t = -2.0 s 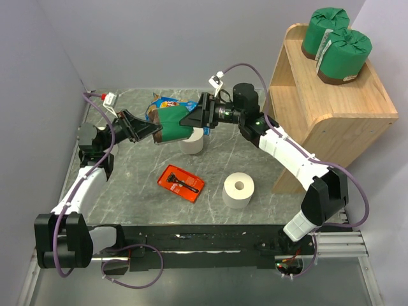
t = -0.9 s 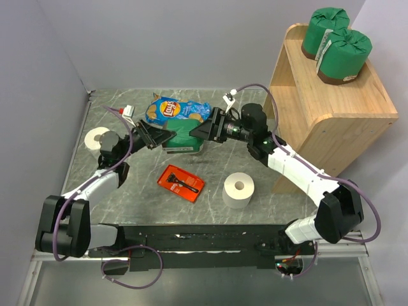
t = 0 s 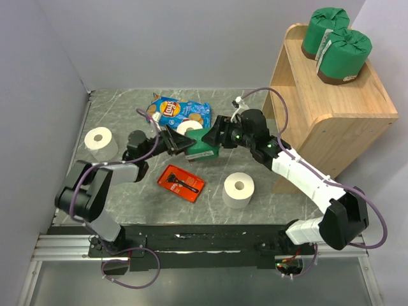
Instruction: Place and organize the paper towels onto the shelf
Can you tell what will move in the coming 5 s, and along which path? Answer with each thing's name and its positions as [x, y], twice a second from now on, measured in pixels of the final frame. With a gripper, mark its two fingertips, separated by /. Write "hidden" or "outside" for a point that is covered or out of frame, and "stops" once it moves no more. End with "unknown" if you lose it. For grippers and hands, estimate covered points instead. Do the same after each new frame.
green wrapped paper roll: [202, 144] [213, 155] [213, 159] [211, 160] stops
robot's left gripper: [194, 145]/[196, 142] [210, 153]/[215, 149] [206, 154]/[214, 151] [199, 153]/[209, 149] [194, 156]/[207, 153] [192, 156]/[203, 152] [187, 146]/[201, 142] [199, 153]/[211, 150] stops
robot's right gripper: [202, 138]/[215, 139] [216, 151]/[231, 151] [222, 158]/[236, 158] [220, 160]/[233, 162] [219, 162]/[230, 165] [217, 161]/[226, 163] [217, 161]/[226, 163] [218, 161]/[227, 163] [218, 154]/[231, 157] [212, 157]/[225, 160] [209, 157]/[217, 160]

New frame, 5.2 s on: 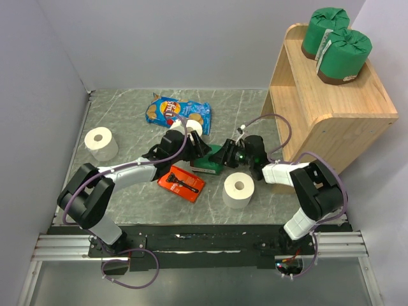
green wrapped paper roll: [208, 159] [208, 159] [220, 153] [237, 103] [295, 69] [329, 77] [345, 83] [353, 88] [355, 84] [356, 81] [356, 81]
robot's left gripper: [199, 152]/[211, 149] [197, 152]/[211, 149] [181, 107]/[200, 105] [157, 130]/[178, 130] [151, 127]/[174, 128] stops
robot's right gripper: [210, 158]/[216, 160] [211, 159]/[215, 160] [220, 153]/[225, 153] [236, 108]/[243, 104] [289, 77]/[299, 72] [311, 86]/[322, 82] [327, 91]/[338, 88] [330, 93]/[347, 87] [336, 88]/[359, 81] [332, 84]/[360, 74] [335, 84]/[361, 73]

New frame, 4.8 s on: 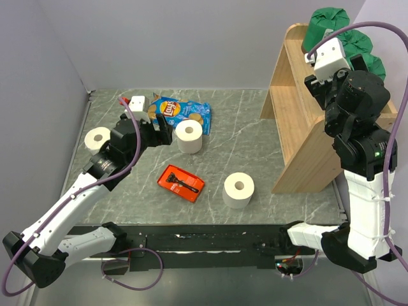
green wrapped paper roll: [356, 80] [354, 81] [349, 80] [336, 81] [336, 81] [336, 80] [336, 79] [351, 82] [358, 84] stops
robot's right gripper: [333, 83]/[361, 72] [332, 92]/[355, 78] [341, 90]/[365, 75] [342, 89]/[368, 74] [337, 78]/[350, 73] [287, 72]/[292, 69] [299, 75]/[305, 73] [323, 78]/[330, 76] [324, 84]/[331, 82] [302, 87]/[321, 79] [282, 98]/[297, 92]

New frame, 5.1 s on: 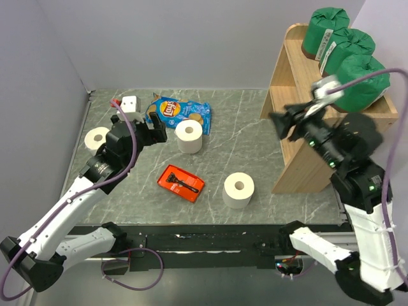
white paper roll: [238, 190] [238, 190] [238, 190] [238, 190] [243, 162] [254, 125] [277, 119] [284, 125] hidden hidden hidden
robot's left gripper: [140, 124]/[164, 123] [129, 129]/[154, 126] stops
robot's right gripper: [266, 111]/[280, 105] [220, 180]/[234, 171] [221, 192]/[236, 183] [224, 194]/[236, 188] [227, 183]/[236, 178] [238, 130]/[247, 125] [265, 125]/[274, 119] [274, 134]/[284, 129] [285, 134]/[296, 131] [285, 135]/[300, 130] [285, 132]/[302, 127]

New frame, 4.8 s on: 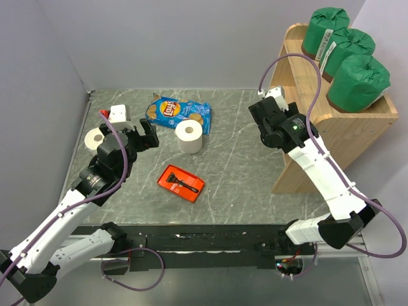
white paper roll: [189, 136] [189, 136] [189, 136] [189, 136] [189, 136] [189, 136] [197, 135] [238, 112] [271, 97] [279, 100] [283, 103]
robot's left gripper: [128, 129]/[154, 126] [131, 129]/[156, 126] [140, 128]/[160, 123] [122, 137]/[144, 133] [124, 141]/[146, 138] stops
robot's right gripper: [286, 133]/[302, 128] [273, 129]/[290, 123] [229, 135]/[244, 127] [182, 123]/[197, 116] [172, 132]/[185, 126] [176, 137]/[187, 132] [183, 135]/[191, 130] [229, 92]/[240, 86] [256, 104]/[266, 98] [266, 104]/[276, 99] [270, 105]/[280, 101]

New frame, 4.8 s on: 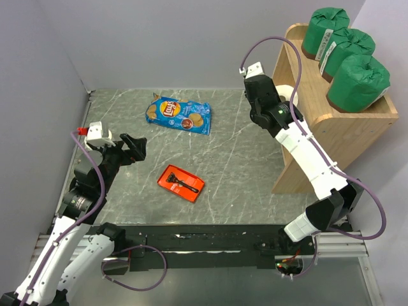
white paper roll: [282, 102] [286, 104] [290, 105] hidden [297, 105] [297, 105] [299, 106] stops
robot's left gripper: [123, 141]/[145, 138] [123, 141]/[145, 138] [123, 141]/[145, 138] [123, 141]/[145, 138] [123, 141]/[145, 138] [123, 141]/[145, 138] [123, 141]/[145, 138] [121, 142]/[143, 137] [91, 141]/[109, 124] [87, 148]/[98, 130] [90, 149]/[99, 133]
robot's right gripper: [267, 105]/[277, 101] [272, 108]/[282, 105] [275, 108]/[285, 104] [281, 108]/[296, 103] [279, 105]/[290, 101] [267, 100]/[274, 96] [281, 106]/[288, 103] [266, 107]/[277, 103] [232, 130]/[255, 119] [236, 136]/[260, 126] [238, 137]/[262, 127]

